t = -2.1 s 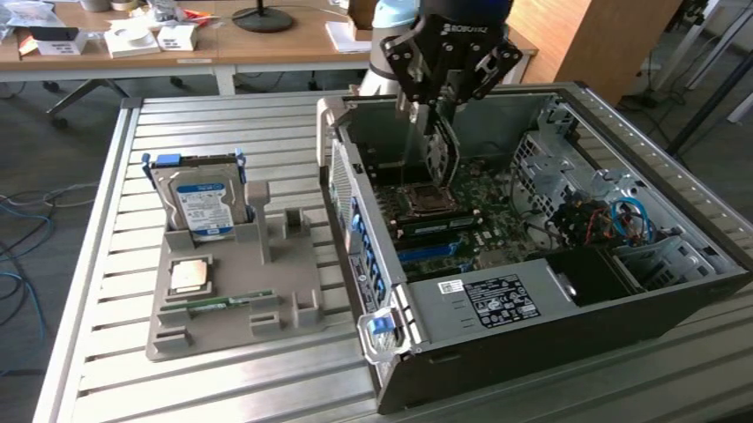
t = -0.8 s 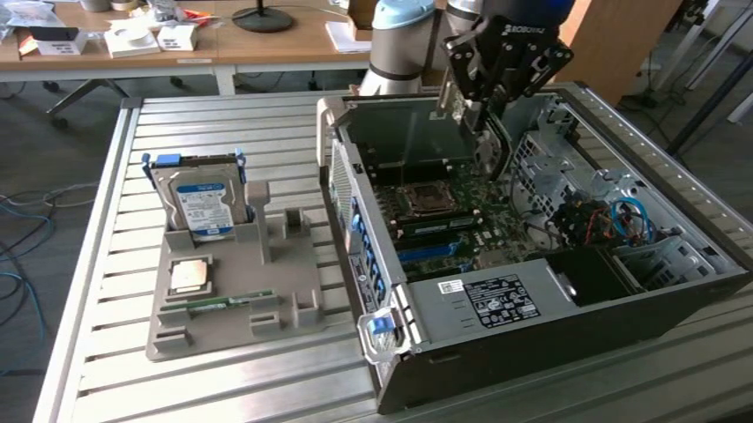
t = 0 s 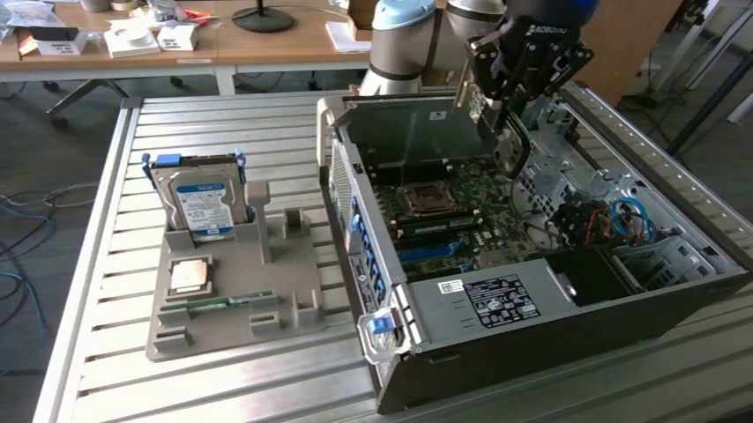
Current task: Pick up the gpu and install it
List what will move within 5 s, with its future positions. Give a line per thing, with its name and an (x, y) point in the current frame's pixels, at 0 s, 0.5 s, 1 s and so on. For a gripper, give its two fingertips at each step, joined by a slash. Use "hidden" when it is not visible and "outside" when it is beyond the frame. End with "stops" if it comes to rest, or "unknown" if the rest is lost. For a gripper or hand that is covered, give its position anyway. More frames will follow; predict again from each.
graphics card with black fan: (500, 125) (508, 124) (515, 123) stops
gripper: (508, 120)/(496, 121) (519, 119)/(506, 120) (523, 119)/(511, 120) (524, 119)/(512, 120) stops

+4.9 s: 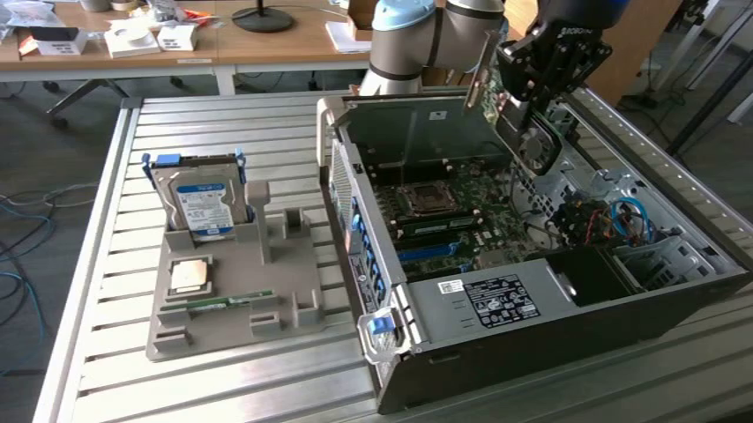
graphics card with black fan: (519, 122) (516, 122) (514, 122) (512, 122) (510, 122) (508, 122) (506, 122) (505, 122) stops

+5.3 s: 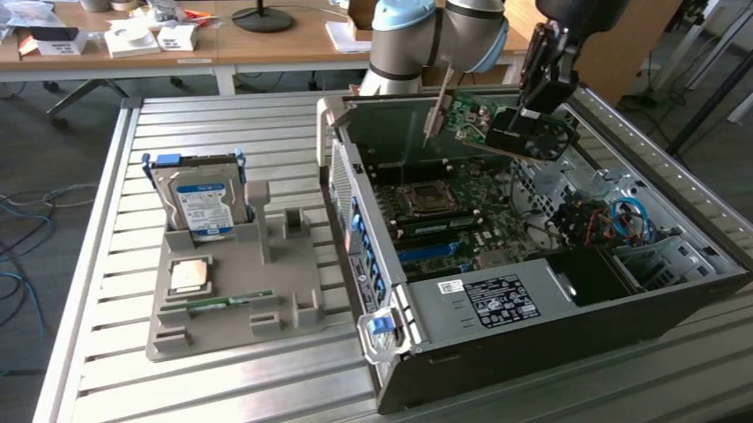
graphics card with black fan: (499, 125) (498, 125) (498, 127) (498, 129) (497, 132) (497, 134) (496, 136) (495, 138) (493, 141) (488, 147) (484, 152)
gripper: (518, 119)/(519, 127) (517, 119)/(519, 128) (516, 120)/(519, 128) (516, 121)/(520, 129) (515, 121)/(520, 130) (514, 122)/(521, 131) (512, 123)/(519, 131) (512, 125)/(519, 133) (511, 128)/(518, 136) (505, 132)/(512, 140) (499, 138)/(506, 147)

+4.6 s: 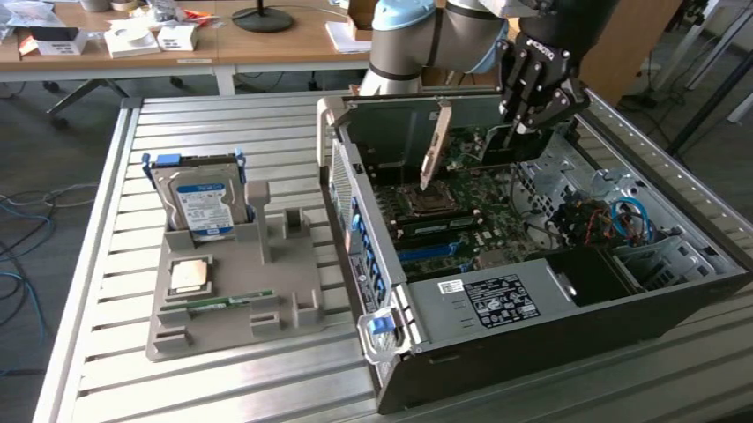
graphics card with black fan: (487, 148) (483, 152) (481, 156) (481, 157) (479, 159) (476, 161) (474, 164) (471, 170) (466, 176) (463, 181) (460, 186)
gripper: (504, 133)/(511, 142) (498, 139)/(505, 148) (497, 141)/(504, 149) (497, 142)/(504, 150) (496, 145)/(502, 154) (495, 147)/(501, 156) (494, 149)/(500, 158) (489, 155)/(496, 164) (485, 161)/(491, 170) (482, 166)/(488, 175) (479, 170)/(485, 179)

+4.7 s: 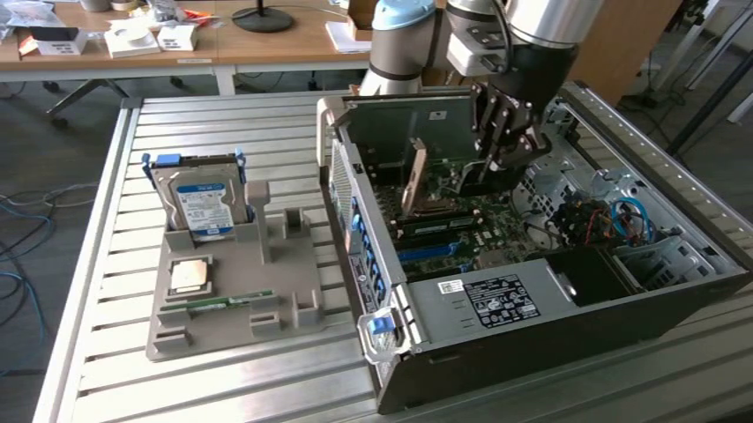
graphics card with black fan: (461, 183) (459, 188) (457, 192) (455, 196) (453, 200) (452, 204) (450, 207) (449, 209) stops
gripper: (481, 168)/(486, 176) (478, 172)/(484, 181) (475, 177)/(481, 185) (473, 181)/(478, 190) (471, 185)/(476, 194) (469, 189)/(474, 197) (467, 192)/(472, 200) (465, 195)/(471, 203) (464, 198)/(469, 206) stops

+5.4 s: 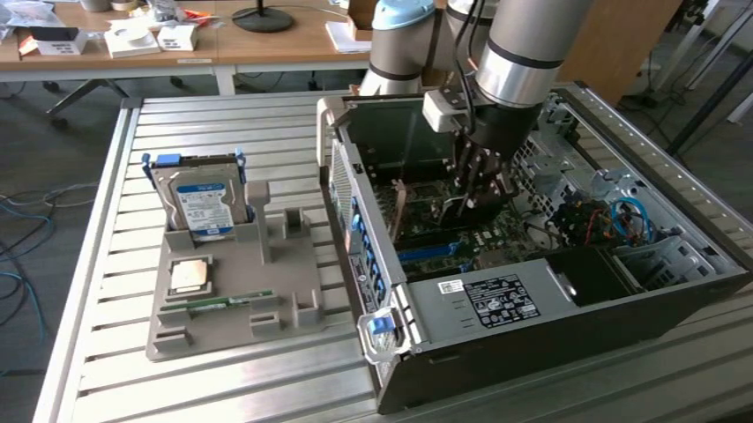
graphics card with black fan: (445, 214) (442, 216) (440, 218) (439, 220) (438, 221) (436, 223) (435, 223) stops
gripper: (461, 202)/(466, 210) (459, 205)/(464, 214) (458, 207)/(463, 215) (456, 207)/(461, 216) (454, 209)/(459, 218) (452, 210)/(456, 219) (451, 211)/(456, 220) (450, 212)/(455, 221) stops

